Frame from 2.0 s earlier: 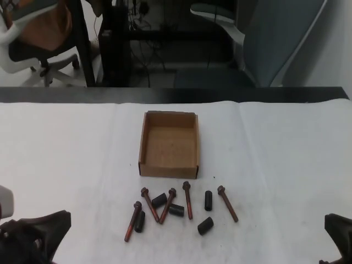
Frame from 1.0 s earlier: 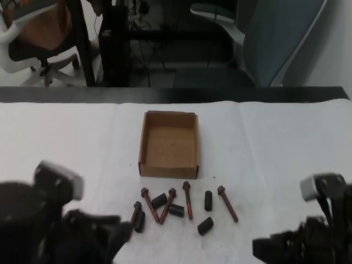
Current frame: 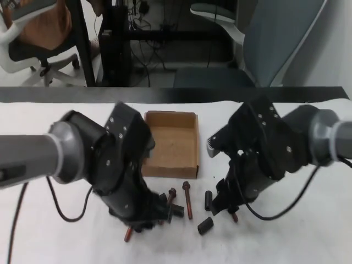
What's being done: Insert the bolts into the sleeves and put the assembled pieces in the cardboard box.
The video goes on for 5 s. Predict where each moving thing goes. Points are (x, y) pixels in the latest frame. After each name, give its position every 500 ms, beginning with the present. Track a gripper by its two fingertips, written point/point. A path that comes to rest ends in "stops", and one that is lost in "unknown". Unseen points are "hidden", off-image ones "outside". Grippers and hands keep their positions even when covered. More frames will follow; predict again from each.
rusty bolt: (228, 203) (228, 203) (227, 203) (232, 202) (246, 111) (200, 145) (167, 157) (161, 156) (158, 162) (158, 162) (165, 137)
black sleeve: (140, 222) hidden (139, 223) hidden (197, 195) (164, 244) (157, 199) (164, 197) (161, 197) hidden hidden
left gripper: (134, 221)/(150, 226) (135, 227)/(151, 233) (134, 224)/(143, 227) (151, 193)/(161, 197) (190, 195)/(204, 202) (158, 241)/(171, 251) (152, 197)/(166, 205) (158, 197)/(171, 205) (153, 190)/(166, 198) (152, 170)/(164, 177) (160, 138)/(169, 145)
right gripper: (219, 191)/(233, 207) (218, 183)/(231, 201) (219, 195)/(228, 192) (223, 195)/(232, 191) (238, 103)/(248, 91) (191, 138)/(200, 124) (157, 147)/(168, 134) (151, 146)/(162, 133) (148, 154)/(159, 142) (158, 168)/(173, 155) (186, 174)/(211, 159)

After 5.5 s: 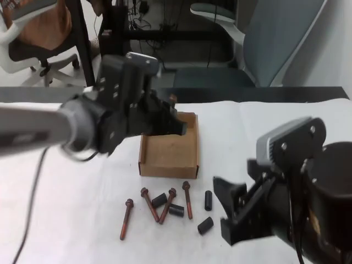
rusty bolt: (171, 112) (165, 141) (165, 141) (165, 141) (165, 141) (165, 141) (165, 141) (165, 141) (165, 141) hidden hidden
black sleeve: (172, 111) (166, 137) (166, 137) (166, 137) (166, 137) (166, 137) (166, 137) (166, 137) (166, 137) hidden hidden
rusty bolt: (126, 219) (126, 219) (126, 219) (126, 219) (126, 219) (126, 219) (129, 213) (149, 186) (179, 175) (188, 164) (190, 151)
black sleeve: (208, 201) (208, 201) (208, 201) hidden hidden hidden hidden hidden (210, 248) (207, 224) (203, 194)
left gripper: (168, 107)/(174, 112) (169, 107)/(175, 117) (157, 111)/(167, 130) (138, 114)/(146, 128) (127, 143)/(136, 154) (124, 180)/(133, 186) (127, 201)/(136, 205) (151, 162)/(164, 170) (179, 139)/(192, 151) (186, 123)/(200, 136) (188, 107)/(202, 120)
right gripper: (215, 180)/(250, 163) (221, 209)/(249, 195) (196, 201)/(213, 196) (201, 201)/(215, 204) (207, 198)/(217, 200) (222, 181)/(231, 178) (232, 173)/(241, 166) (226, 205)/(235, 193) (206, 245)/(215, 226) (199, 228)/(209, 208) (195, 197)/(207, 178)

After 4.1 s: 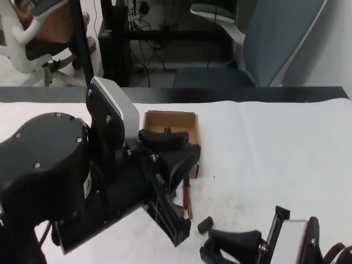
rusty bolt: (186, 174) (188, 161) (191, 148) (195, 145) (205, 149) (201, 139) (192, 125) (192, 121) (194, 127) (198, 136) (202, 145)
black sleeve: (210, 248) (206, 218) (202, 188) (200, 181) (200, 180) (203, 174) (202, 170) (202, 170) (205, 168) (207, 166) (208, 164)
left gripper: (185, 136)/(198, 148) (187, 120)/(200, 133) (188, 104)/(202, 117) (192, 100)/(206, 113) (200, 103)/(215, 116) (195, 97)/(210, 110) (183, 81)/(200, 93) (182, 76)/(199, 89) (182, 83)/(199, 93) (186, 94)/(202, 104) (192, 106)/(207, 116)
right gripper: (202, 253)/(211, 233) (198, 222)/(209, 202) (194, 190)/(207, 172) (192, 183)/(205, 165) (192, 183)/(205, 164) (194, 174)/(208, 157) (195, 169)/(209, 153) (194, 170)/(208, 154) (197, 167)/(211, 151) (198, 166)/(213, 149) (198, 165)/(213, 148)

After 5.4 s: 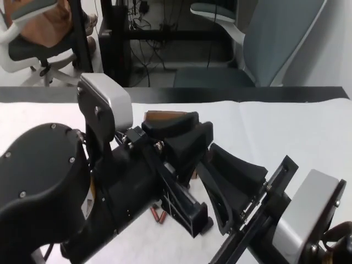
rusty bolt: (205, 153) (195, 144) (185, 134) (177, 134) (173, 149) (172, 155) stops
black sleeve: (208, 162) hidden hidden hidden (171, 154) stops
black sleeve: (206, 226) (206, 226) (206, 226) (206, 226) (206, 226) (207, 232) (207, 236) (205, 236) (208, 241) (216, 246) (221, 234)
left gripper: (196, 115)/(211, 126) (157, 117)/(183, 137) (118, 119)/(154, 149) (103, 134)/(143, 167) (123, 171)/(156, 195) (130, 180)/(159, 202) (130, 185)/(158, 208) (131, 199)/(159, 220) (136, 212)/(164, 231) (143, 220)/(170, 237) (133, 215)/(164, 233)
right gripper: (199, 165)/(213, 146) (189, 150)/(201, 136) (179, 135)/(188, 125) (179, 139)/(190, 133) (194, 171)/(213, 171) (202, 205)/(225, 213) (201, 224)/(224, 231) (199, 233)/(218, 232) (202, 243)/(216, 239) (211, 245)/(224, 245) (214, 228)/(227, 229)

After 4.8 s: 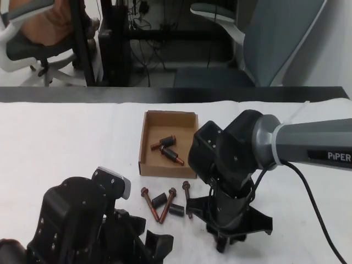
black sleeve: (222, 244) (219, 219) (214, 201) (210, 189) (206, 197) (213, 202) (227, 216) (214, 174) (206, 168) (201, 163) (206, 163)
rusty bolt: (151, 205) (151, 205) (151, 205) (151, 205) (149, 206) (143, 180) (152, 69) (193, 116) (197, 120) (200, 131) (204, 160)
left gripper: (144, 221)/(171, 238) (117, 208)/(154, 226) (123, 206)/(158, 207) (129, 203)/(159, 194) (137, 201)/(149, 197) (134, 165)/(145, 164) (140, 32)/(156, 43) (184, 79)/(201, 95) (189, 85)/(205, 100) (196, 96)/(212, 115) (188, 91)/(215, 126)
right gripper: (216, 238)/(229, 240) (212, 213)/(225, 213) (206, 191)/(218, 189) (199, 176)/(211, 172) (192, 185)/(206, 179) (199, 189)/(212, 180) (216, 208)/(223, 188) (205, 174)/(216, 159) (198, 168)/(209, 150) (192, 163)/(204, 143) (196, 163)/(207, 145)

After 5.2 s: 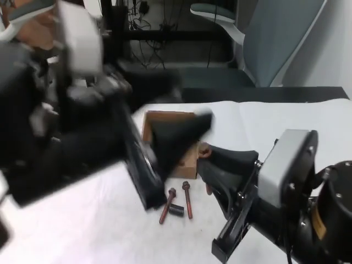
black sleeve: (206, 163) hidden hidden hidden (179, 150) stops
rusty bolt: (207, 168) (181, 143) (179, 139) (176, 135) (174, 133) stops
black sleeve: hidden (159, 201) (159, 201) (159, 201) (159, 201) (159, 201) hidden hidden (151, 176) (126, 196) (125, 189)
left gripper: (179, 80)/(211, 117) (3, 77)/(54, 96) (49, 119)/(86, 133) (96, 162)/(118, 169) (135, 186)/(149, 195) (151, 189)/(162, 200) (153, 195)/(163, 204) (153, 192)/(162, 199) (144, 173)/(154, 181) (120, 192)/(132, 203) (119, 185)/(131, 196)
right gripper: (198, 164)/(208, 147) (174, 139)/(183, 129) (178, 143)/(189, 129) (183, 146)/(194, 130) (199, 170)/(213, 158) (217, 200)/(221, 191) (220, 206)/(221, 197) (218, 217)/(221, 205) (199, 211)/(209, 200) (186, 185)/(197, 196) (185, 189)/(193, 186)

